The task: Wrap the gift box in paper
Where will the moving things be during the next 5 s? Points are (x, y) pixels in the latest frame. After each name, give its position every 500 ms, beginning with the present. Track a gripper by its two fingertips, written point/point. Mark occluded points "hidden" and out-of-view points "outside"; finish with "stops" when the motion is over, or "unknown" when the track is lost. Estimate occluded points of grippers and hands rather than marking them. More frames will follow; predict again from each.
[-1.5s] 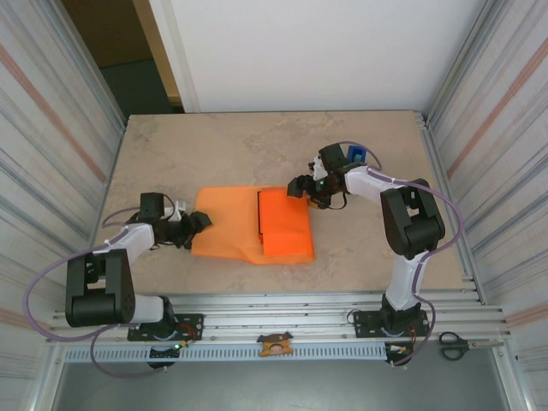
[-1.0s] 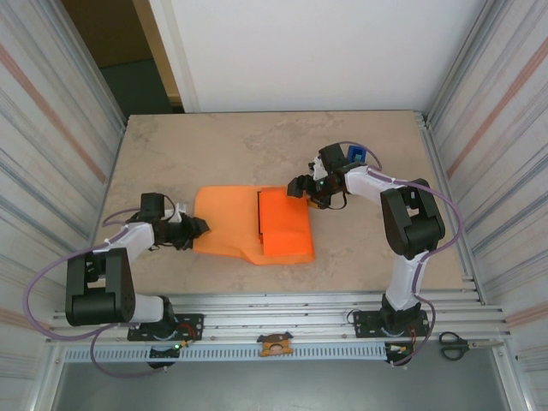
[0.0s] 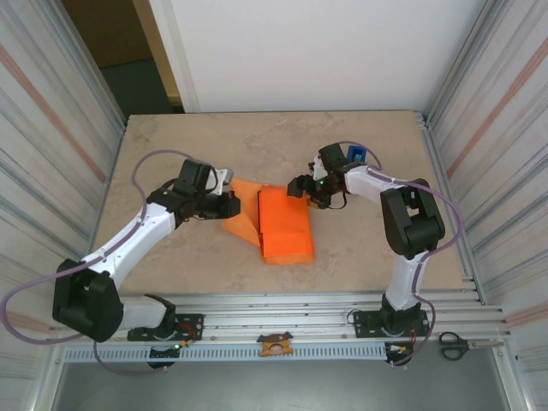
orange wrapping paper: (271, 221) (273, 220) (275, 220) (275, 221) (270, 225) (270, 225) (272, 224) (260, 222) (254, 224) stops
robot's left gripper: (241, 208)/(241, 208) (273, 209)/(273, 209) (281, 214)/(281, 214) (249, 214)/(251, 214) (227, 218)/(231, 219) (226, 225)/(230, 226) (262, 212)/(265, 213) (281, 213)/(281, 214) (209, 207)/(222, 199) (189, 246)/(201, 231) (196, 244)/(205, 231)

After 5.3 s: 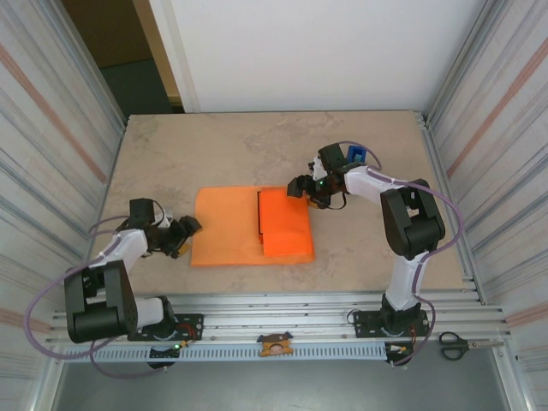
robot's left gripper: (189, 244)/(201, 229) (191, 249)/(199, 237) (198, 245)/(204, 236) (193, 248)/(201, 236) (197, 248)/(202, 241) (193, 248)/(200, 239) (194, 250)/(198, 245) (197, 243)/(200, 238) (196, 250)/(201, 242) (201, 245)/(204, 238) (203, 240)/(206, 234)

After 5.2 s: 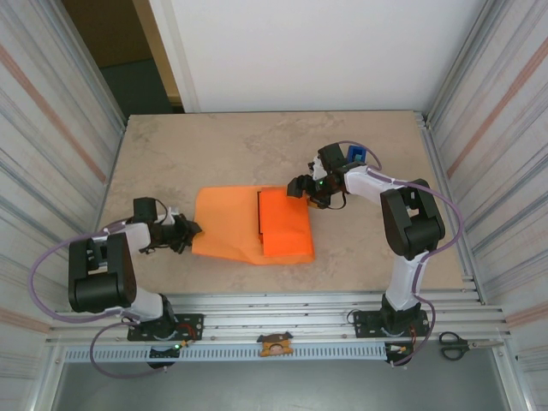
orange wrapping paper: (253, 223) (265, 223) (275, 218) (283, 217) (284, 217) stops
robot's left gripper: (204, 232)/(204, 231) (218, 215)/(218, 215) (253, 204)/(254, 204) (284, 208)/(285, 208) (291, 216)/(292, 216) (294, 219)/(295, 219) (296, 221)/(297, 221) (299, 220)/(299, 220) (299, 220)/(307, 220) stops
robot's right gripper: (289, 196)/(305, 203) (288, 196)/(305, 203) (288, 196)/(304, 203) (288, 196)/(304, 203) (288, 196)/(304, 203) (288, 196)/(304, 203) (289, 196)/(305, 203) (300, 192)/(317, 203) (314, 183)/(330, 196) (299, 194)/(316, 205) (298, 204)/(310, 211)

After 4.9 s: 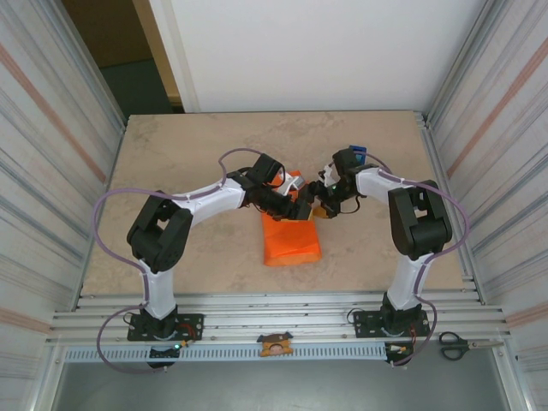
orange wrapping paper: (289, 218) (285, 218) (280, 218) stops
robot's left gripper: (299, 220)/(311, 220) (289, 208)/(304, 208) (244, 214)/(264, 207) (254, 211)/(276, 205) (255, 214)/(277, 210) (255, 215)/(276, 211) (256, 215)/(276, 211) (256, 215)/(276, 211) (254, 212)/(278, 208) (253, 217)/(277, 213) (255, 217)/(277, 214)
robot's right gripper: (298, 203)/(312, 212) (299, 204)/(309, 211) (291, 204)/(301, 211) (290, 204)/(300, 211) (290, 202)/(302, 210) (289, 207)/(302, 215) (293, 200)/(310, 210) (290, 213)/(302, 219) (291, 213)/(302, 219) (291, 213)/(302, 219) (293, 204)/(309, 212)

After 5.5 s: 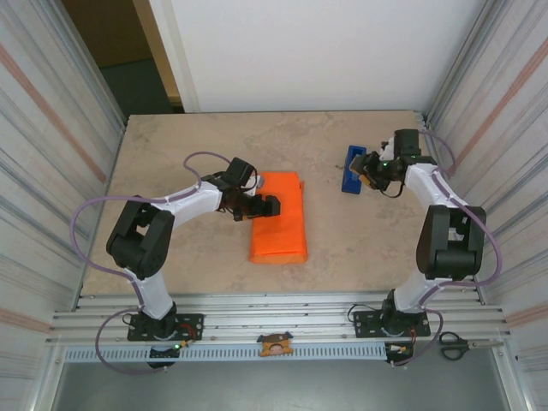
strip of clear tape: (355, 170) (355, 170) (355, 170) (355, 170) (355, 170) (356, 166) (355, 175) (354, 186) (354, 192) (355, 193) (355, 202)
robot's right gripper: (351, 168)/(359, 177) (358, 166)/(362, 171) (356, 170)/(359, 174) (355, 172)/(357, 174) (355, 173)/(355, 173) (356, 165)/(356, 166) (354, 180)/(354, 180) (352, 193)/(352, 193) (351, 198)/(351, 199) (356, 197)/(356, 198) (357, 206)/(357, 207)

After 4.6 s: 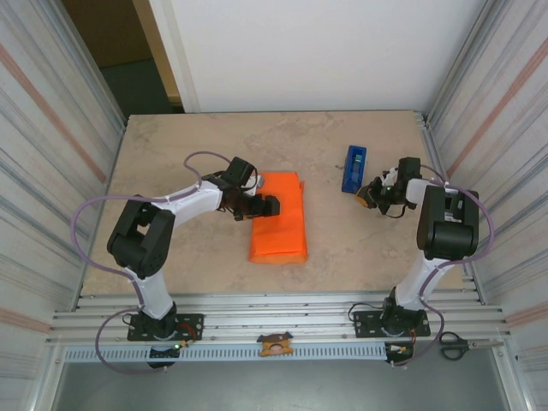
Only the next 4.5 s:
strip of clear tape: (355, 193) (355, 205) (339, 192) (310, 200) (298, 206) (298, 209) (299, 212) (299, 212) (302, 212) (304, 212)
robot's right gripper: (356, 197)/(356, 198) (356, 207)/(357, 207) (340, 194)/(340, 194) (307, 208)/(307, 208) (304, 211)/(304, 211) (304, 214)/(304, 215) (305, 216)/(305, 216) (303, 215)/(305, 216) (300, 212)/(308, 217) (305, 212)/(318, 220)

